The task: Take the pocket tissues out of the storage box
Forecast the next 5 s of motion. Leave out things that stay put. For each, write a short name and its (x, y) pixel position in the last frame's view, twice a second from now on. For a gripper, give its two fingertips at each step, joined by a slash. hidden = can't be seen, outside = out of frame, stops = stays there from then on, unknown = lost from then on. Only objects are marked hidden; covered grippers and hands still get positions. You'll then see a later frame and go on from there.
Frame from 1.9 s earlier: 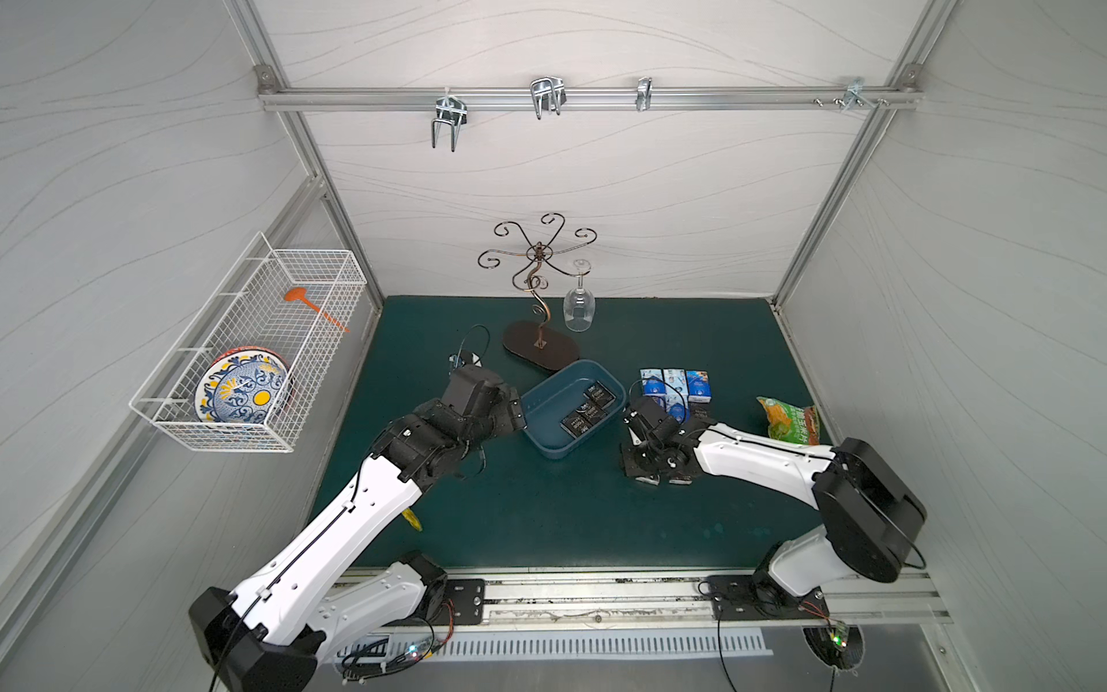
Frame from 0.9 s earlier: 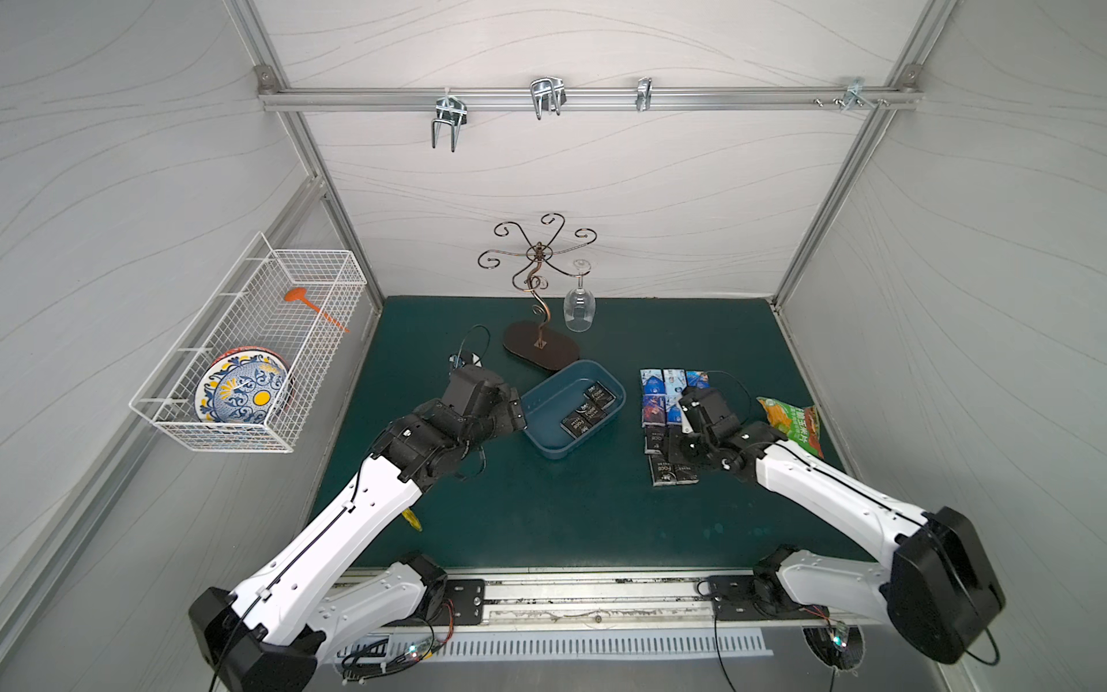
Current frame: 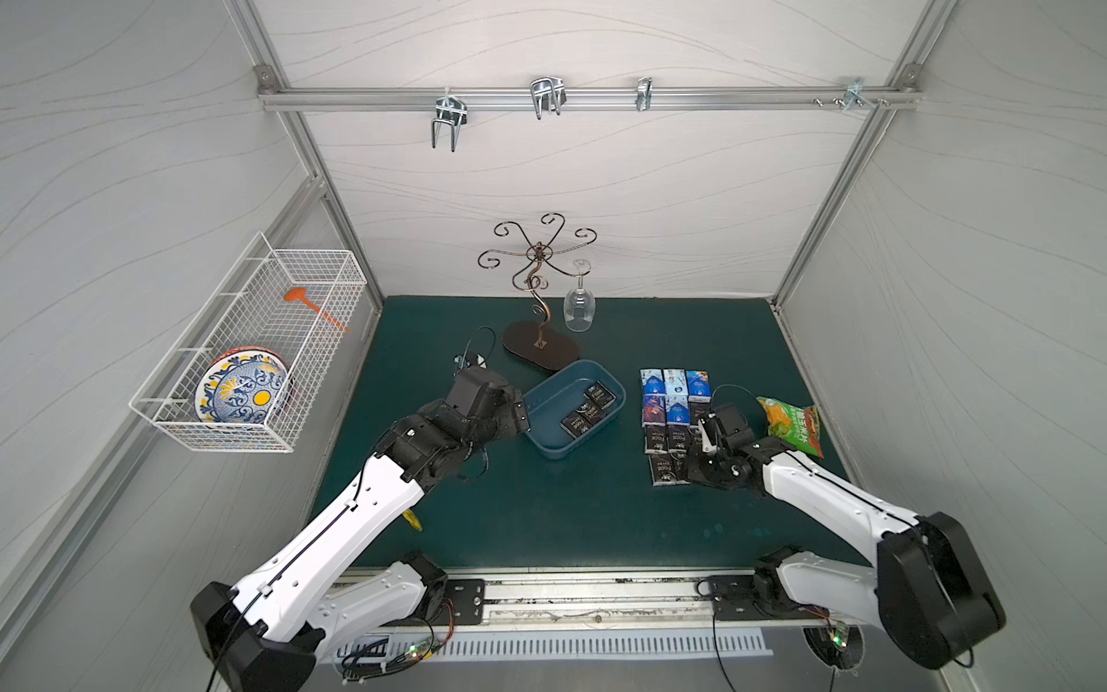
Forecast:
right gripper: (690, 479)/(699, 483) (687, 476)/(695, 481) (695, 457)/(704, 462) (616, 403)/(623, 410) (611, 403)/(617, 410) (607, 403)/(614, 410) (605, 398)/(612, 407) (602, 396)/(611, 403) (569, 408)/(585, 419) (566, 402)/(583, 414) (570, 391)/(588, 404)

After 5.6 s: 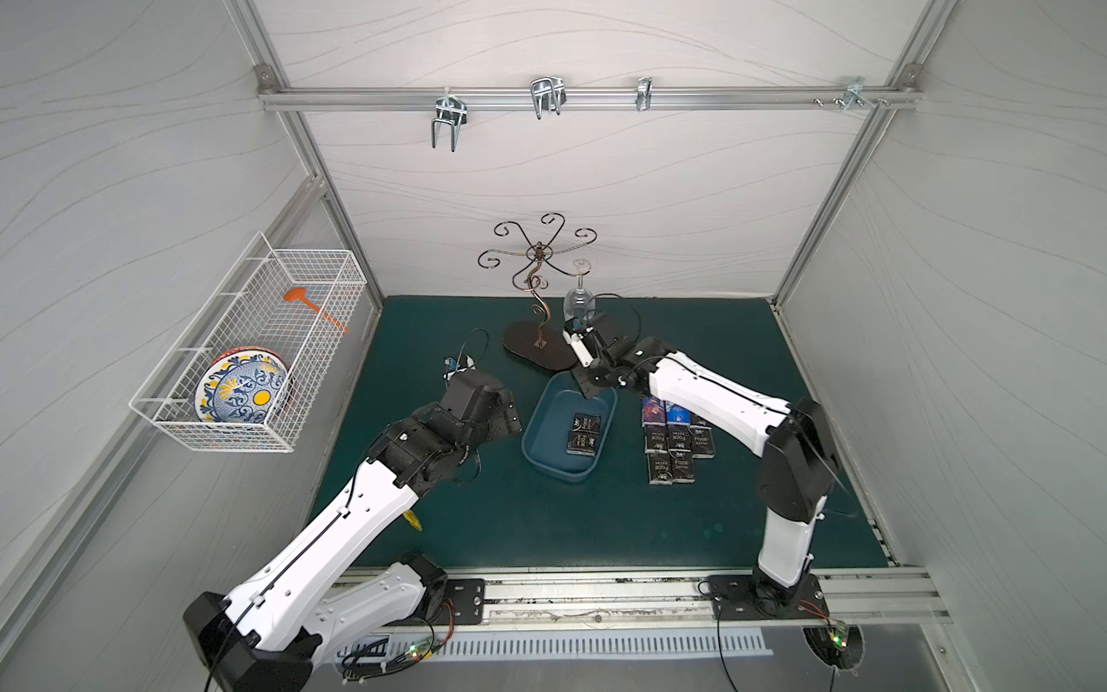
black pocket tissue pack: (585, 382) (711, 439) (720, 484) (716, 485) (712, 486) (708, 485) (706, 481) (705, 476) stops
left gripper: (521, 431)/(514, 413) (534, 422)/(528, 405) (540, 417)/(533, 400) (540, 418)/(533, 400) (541, 418)/(534, 401) (541, 419)/(534, 401) (540, 419)/(533, 401) (540, 419)/(533, 401) (540, 419)/(533, 401) (538, 421)/(531, 404) (532, 426)/(525, 408)
right gripper: (576, 379)/(593, 393) (701, 432)/(721, 434) (707, 474)/(730, 477) (705, 475)/(727, 480) (702, 477)/(723, 483) (700, 476)/(721, 483) (698, 473)/(719, 479) (698, 467)/(717, 473) (699, 458)/(716, 465) (657, 433)/(675, 439) (623, 424)/(641, 431)

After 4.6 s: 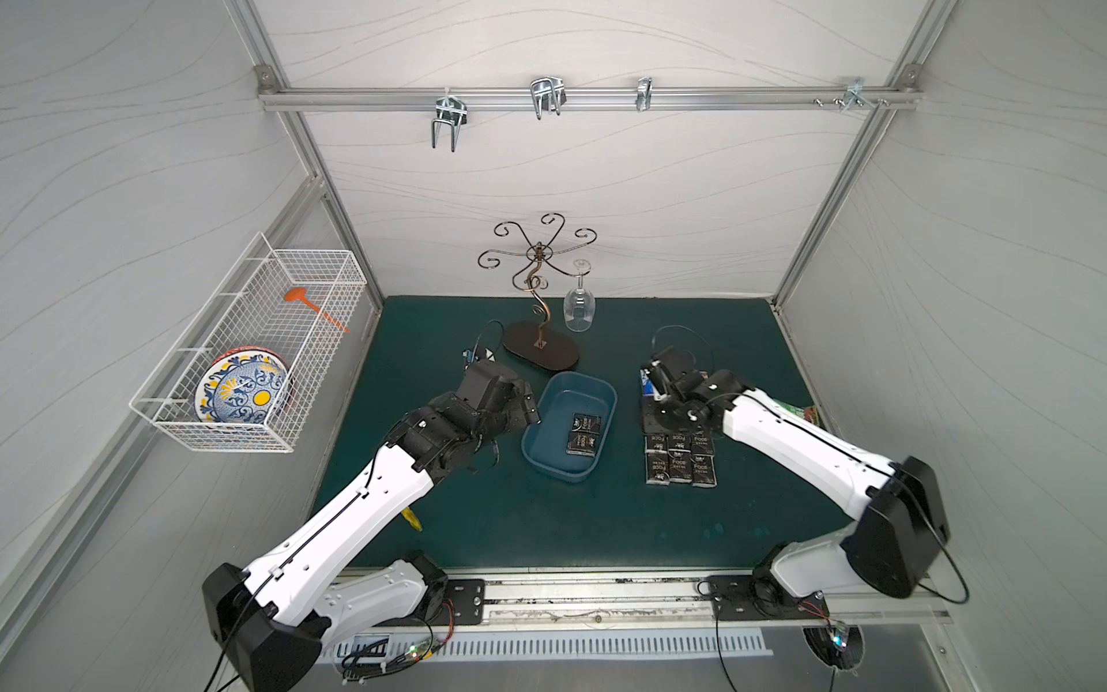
black pocket tissue pack: (585, 424) (585, 423) (585, 422) (581, 418) (576, 412) (571, 411) (569, 417) (568, 408) (605, 421) (637, 490) (627, 521)
left gripper: (538, 422)/(531, 405) (531, 426)/(524, 409) (524, 431)/(517, 413) (519, 433)/(513, 416) (517, 435)/(511, 418) (515, 436)/(510, 419) (515, 436)/(510, 419) (514, 436)/(509, 419) (513, 434)/(507, 417) (517, 429)/(511, 412) (522, 426)/(515, 409)
right gripper: (647, 427)/(664, 432) (617, 424)/(635, 431) (586, 420)/(607, 430) (571, 415)/(591, 426) (565, 409)/(585, 420) (562, 407)/(581, 419) (560, 412)/(579, 424) (559, 403)/(578, 415) (596, 421)/(616, 424) (627, 489)/(649, 485) (617, 517)/(639, 513)

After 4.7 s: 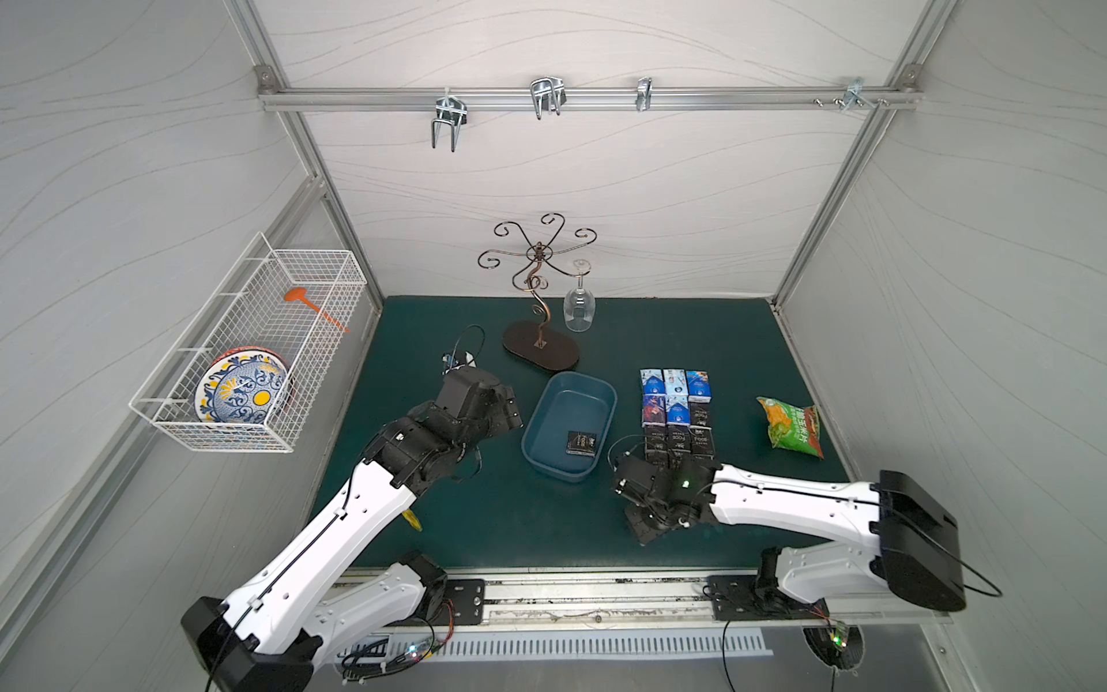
black pocket tissue pack: (642, 528) (617, 517) (625, 516) (634, 516) (651, 511) (662, 503) stops
right gripper: (631, 524)/(654, 519) (607, 512)/(630, 509) (614, 511)/(636, 509) (623, 510)/(646, 510) (642, 507)/(663, 510) (654, 501)/(675, 506) stops

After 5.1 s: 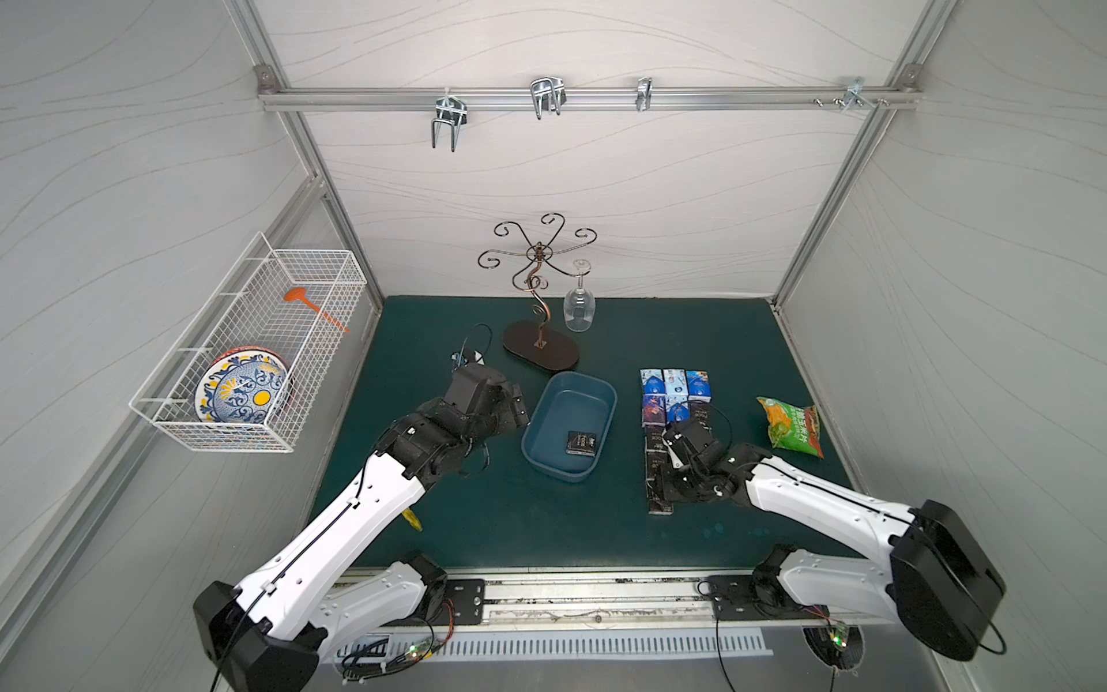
black pocket tissue pack: (581, 443) (581, 443) (581, 443) (581, 440) (573, 418) (576, 415) (577, 415) (595, 420) (642, 441) (682, 465) (685, 483)
right gripper: (661, 495)/(673, 502) (654, 474)/(667, 482) (591, 452)/(611, 461) (567, 436)/(589, 447) (561, 413)/(581, 425) (564, 410)/(585, 422) (565, 411)/(586, 422) (583, 419)/(604, 428) (631, 441)/(651, 445) (672, 464)/(693, 467) (675, 480)/(696, 484)

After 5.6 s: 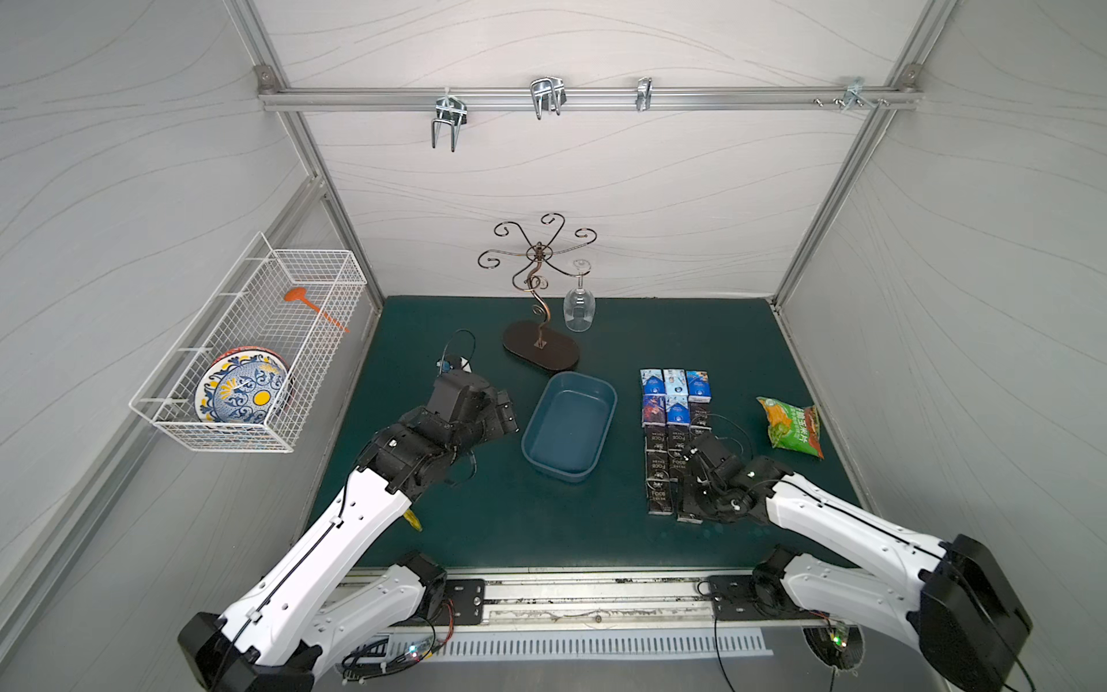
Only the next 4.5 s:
right gripper: (680, 500)/(701, 507) (685, 501)/(703, 508) (691, 502)/(705, 509) (691, 502)/(705, 509) (686, 501)/(700, 508) (681, 491)/(695, 497) (675, 474)/(688, 479) (637, 499)/(651, 502) (621, 504)/(635, 506) (622, 505)/(636, 507)

